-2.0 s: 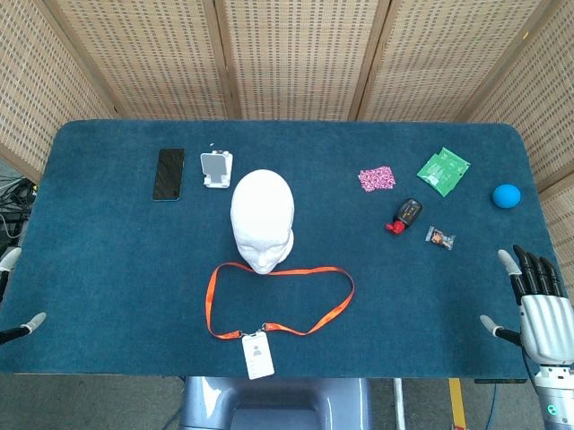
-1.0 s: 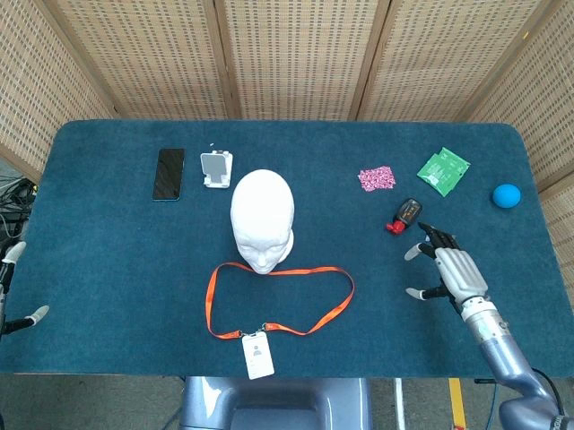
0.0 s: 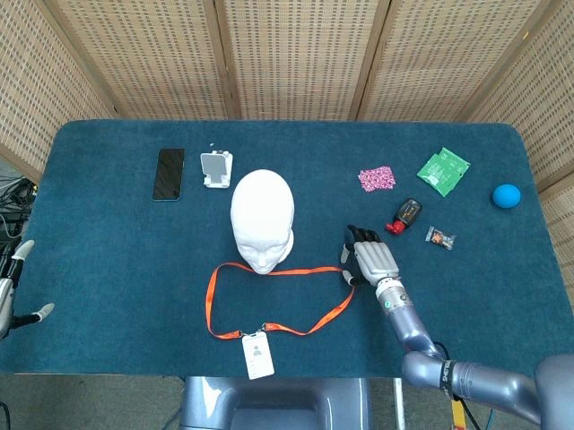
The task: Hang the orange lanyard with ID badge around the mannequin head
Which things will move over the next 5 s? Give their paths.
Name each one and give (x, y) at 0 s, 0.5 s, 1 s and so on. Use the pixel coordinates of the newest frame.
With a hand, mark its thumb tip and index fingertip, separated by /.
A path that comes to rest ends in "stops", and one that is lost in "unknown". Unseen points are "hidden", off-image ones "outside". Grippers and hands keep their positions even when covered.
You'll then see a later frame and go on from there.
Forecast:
left robot hand: (52, 305)/(32, 242) (54, 306)/(35, 243) (54, 306)/(36, 243) (77, 293)/(66, 230) (145, 271)/(156, 213) (198, 273)/(213, 241) (222, 276)/(231, 258) (224, 272)/(233, 256) (228, 271)/(235, 257) (229, 269)/(232, 262) (226, 269)/(229, 265)
right robot hand: (344, 272)/(343, 262) (339, 275)/(338, 267) (337, 276)/(338, 271) (337, 279)/(340, 275) (335, 284)/(339, 280) stops

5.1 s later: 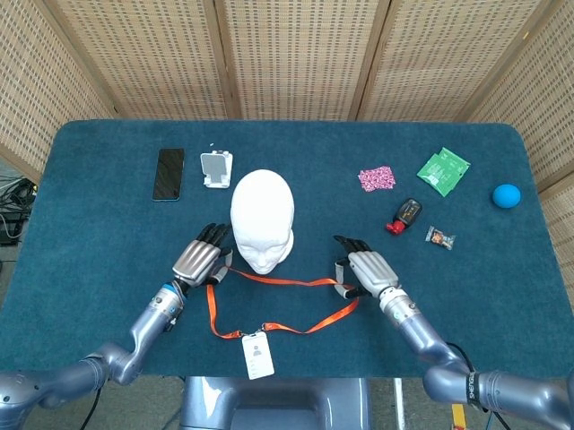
orange lanyard with ID badge: (273, 321) (267, 325) (266, 328) (265, 331) (265, 331) (264, 314) (266, 269) (271, 230) (271, 221) (271, 227) (271, 236)
left robot hand: (225, 270)/(228, 265) (214, 279)/(217, 274) (211, 282)/(214, 278) (211, 286)/(215, 281) (213, 282)/(216, 277) (213, 260)/(216, 255) (210, 217)/(212, 212) (208, 180)/(210, 175) (209, 163)/(210, 158) (215, 169)/(216, 147) (217, 182)/(211, 122)
right robot hand: (337, 286)/(340, 282) (325, 303)/(327, 298) (324, 311)/(327, 307) (327, 321)/(329, 316) (323, 323)/(325, 318) (323, 291)/(326, 287) (334, 234)/(337, 229) (343, 180)/(347, 176) (346, 153)/(350, 148) (342, 159)/(346, 147) (346, 169)/(353, 124)

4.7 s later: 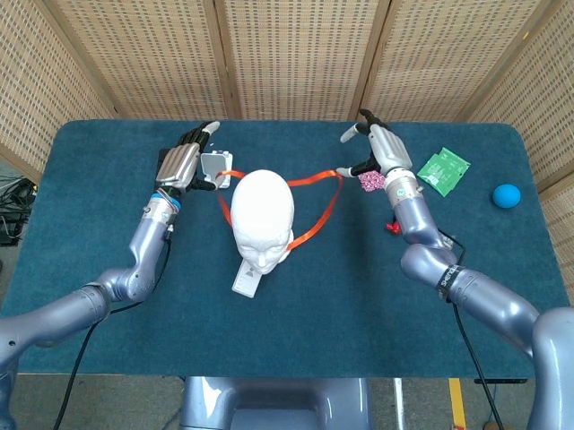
orange lanyard with ID badge: (271, 231) (271, 240) (271, 242) (271, 242) (271, 242) (271, 242) (271, 242) (271, 242) (272, 248) (274, 260) (279, 271)
left robot hand: (222, 176)/(218, 124) (213, 185)/(206, 121) (153, 215)/(143, 147) (92, 262)/(73, 196) (79, 271)/(57, 205) (79, 270)/(59, 204) (81, 269)/(60, 204) (81, 269)/(61, 203) (82, 269)/(63, 204) stops
right robot hand: (338, 170)/(342, 140) (351, 168)/(360, 113) (393, 200)/(403, 136) (406, 252)/(395, 211) (359, 293)/(338, 271) (309, 308)/(284, 288) (282, 316)/(256, 295) (276, 314)/(253, 294) (276, 317)/(256, 298) (285, 330)/(265, 314) (304, 343)/(284, 330)

